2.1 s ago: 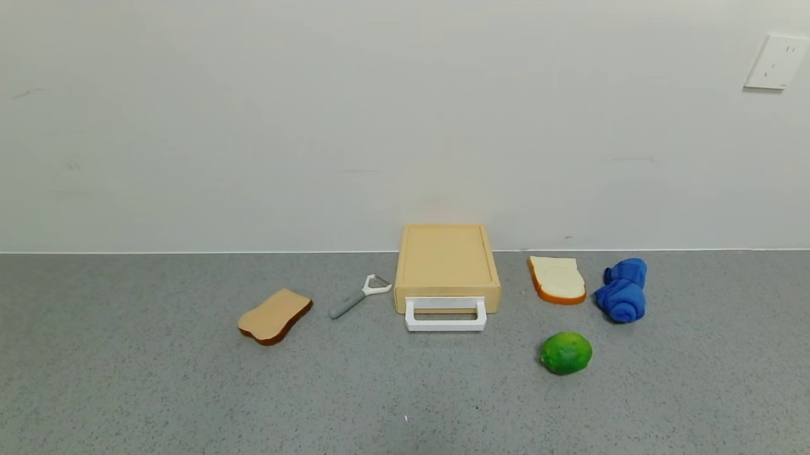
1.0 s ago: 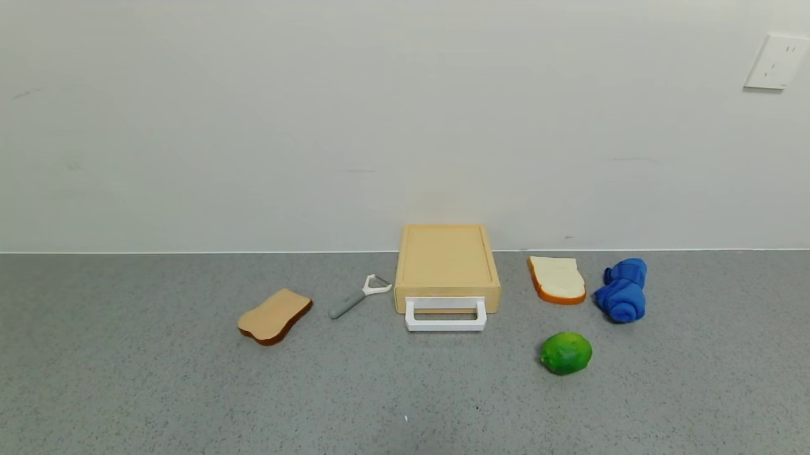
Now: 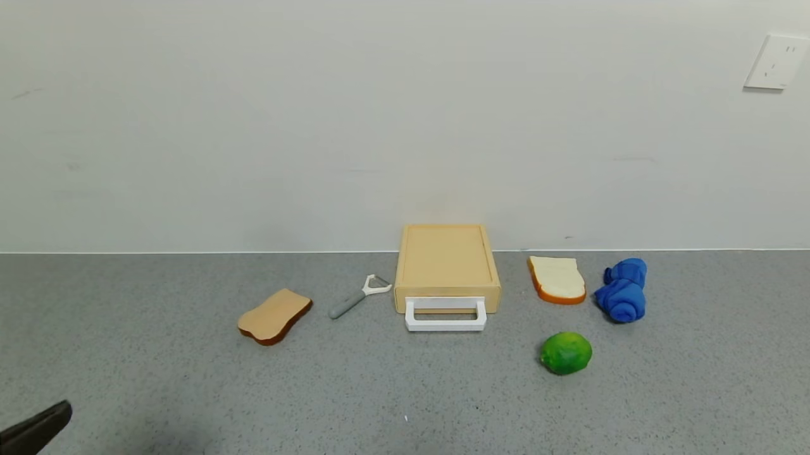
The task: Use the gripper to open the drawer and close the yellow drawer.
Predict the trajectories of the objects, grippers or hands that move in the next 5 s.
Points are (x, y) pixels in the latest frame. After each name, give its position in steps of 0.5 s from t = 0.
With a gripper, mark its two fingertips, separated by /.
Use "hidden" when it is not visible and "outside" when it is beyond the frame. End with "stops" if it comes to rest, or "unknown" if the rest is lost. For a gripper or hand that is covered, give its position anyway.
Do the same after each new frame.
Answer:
robot's left gripper: outside/(85, 414) (135, 286)/(210, 310) (280, 255)/(339, 277) (365, 274)/(422, 291) (400, 298)/(458, 311) (429, 304)/(446, 309) (442, 316)/(445, 317) (443, 322)/(445, 325) (451, 311)/(452, 314) (444, 315)/(445, 317) (435, 311)/(436, 313)

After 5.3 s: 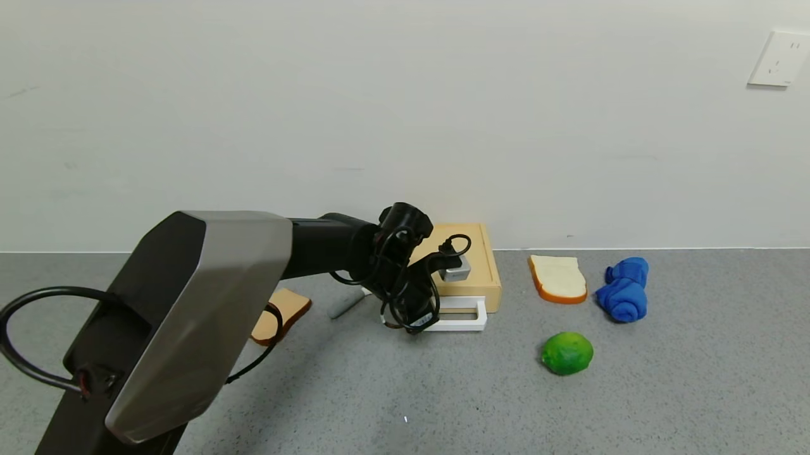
yellow drawer with white handle: (447, 277) (447, 277) (447, 277) (447, 277) (447, 278) (448, 287) (449, 299) (451, 312) (452, 330) (453, 340) (454, 346)
robot's left gripper: (435, 315)/(436, 318) (435, 318)/(436, 321) (434, 315)/(435, 317) (431, 310)/(431, 312) (430, 316)/(431, 318) (428, 330)/(429, 333) (432, 349)/(433, 352) (433, 367)/(433, 370) (432, 393)/(432, 396) (431, 405)/(431, 409) (427, 411)/(428, 415)

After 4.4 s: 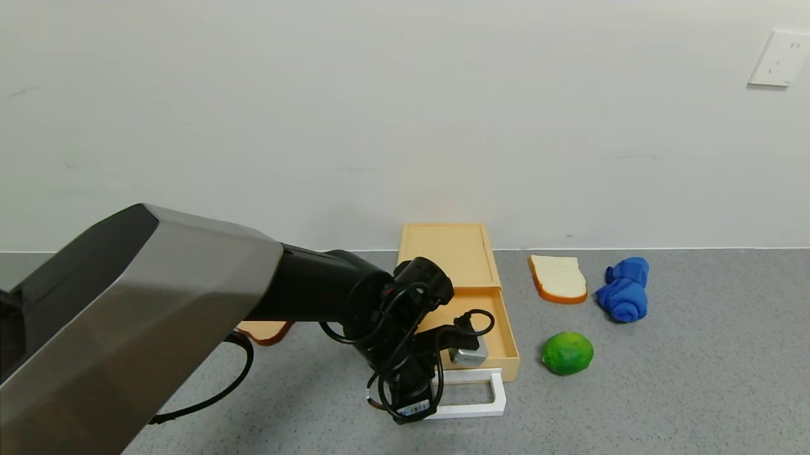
robot's left gripper: (430, 404)/(431, 407) (428, 413)/(428, 416) (430, 400)/(430, 403) (413, 408)/(414, 411) (393, 380)/(396, 383) (354, 326)/(357, 327) (340, 303)/(343, 304) (341, 306)/(345, 306) (377, 319)/(381, 319) (406, 361)/(410, 361) (417, 380)/(421, 380)

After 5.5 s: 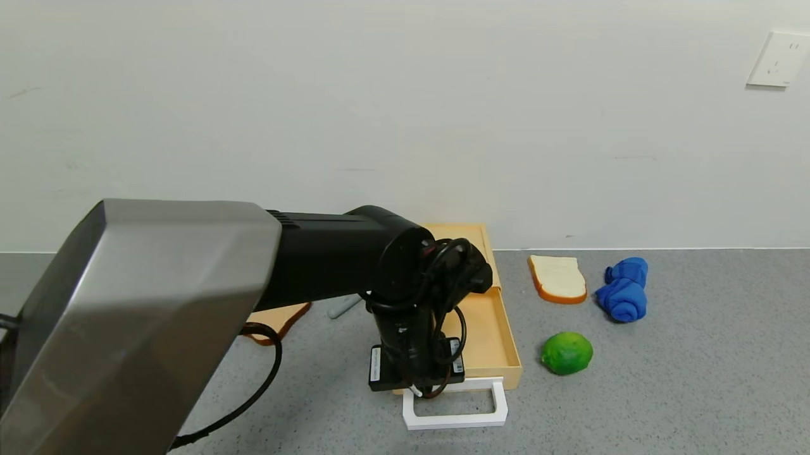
yellow drawer with white handle: (454, 348) (454, 348) (454, 348) (454, 347) (454, 341) (451, 329) (449, 317) (448, 303) (448, 294) (447, 285) (447, 280)
robot's left gripper: (421, 395)/(425, 394) (424, 401)/(427, 401) (431, 402)/(435, 402) (432, 395)/(435, 395) (430, 385)/(434, 385) (435, 371)/(439, 370) (429, 352)/(432, 352) (434, 339)/(437, 339) (433, 323)/(436, 322) (434, 308)/(436, 308) (431, 298)/(434, 298)

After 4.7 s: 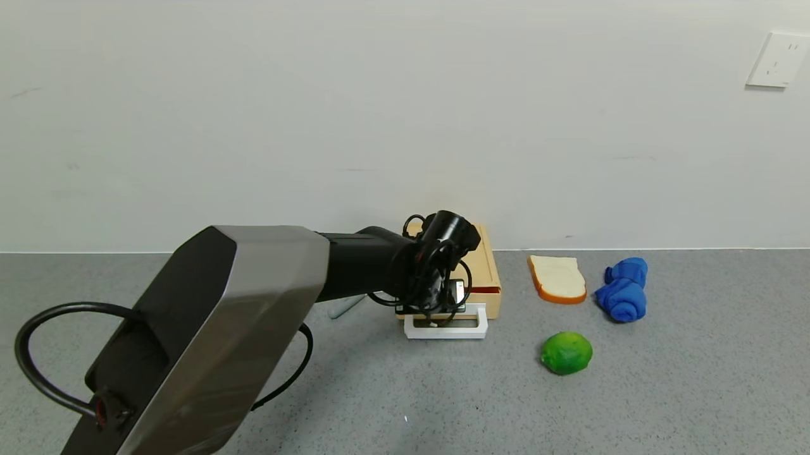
robot's left gripper: (433, 305)/(436, 305) (431, 298)/(434, 298) (427, 293)/(430, 293) (408, 254)/(411, 254) (392, 256)/(396, 256) (361, 261)/(372, 262) (299, 291)/(340, 310) (175, 332)/(235, 369) outside/(35, 446) outside outside

